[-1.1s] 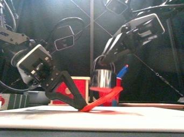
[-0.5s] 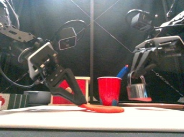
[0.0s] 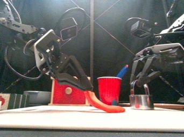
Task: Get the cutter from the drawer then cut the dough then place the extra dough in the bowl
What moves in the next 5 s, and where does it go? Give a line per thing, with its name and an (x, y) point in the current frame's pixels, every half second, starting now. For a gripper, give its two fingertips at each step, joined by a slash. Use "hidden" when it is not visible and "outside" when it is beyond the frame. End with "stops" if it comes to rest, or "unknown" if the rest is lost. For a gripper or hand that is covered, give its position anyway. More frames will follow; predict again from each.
red dough ring: (103, 104) (93, 108) (93, 108) (93, 108) (93, 108) (92, 102) (90, 86) (87, 70) (77, 55) (53, 60) (42, 84)
left gripper: (91, 90)/(88, 90) (97, 73)/(95, 75) (93, 85)/(91, 87) (89, 98)/(87, 99) (90, 105)/(87, 104) (90, 100)/(88, 100) (88, 81)/(86, 81) (87, 62)/(85, 62) (77, 46)/(76, 47) (54, 49)/(52, 50) (47, 59)/(44, 62)
right gripper: (133, 85)/(139, 85) (125, 77)/(133, 77) (121, 77)/(128, 77) (117, 77)/(123, 78) (116, 77)/(122, 78) (114, 74)/(120, 75) (111, 68)/(115, 69) (108, 61)/(110, 62) (105, 56)/(107, 57) stops

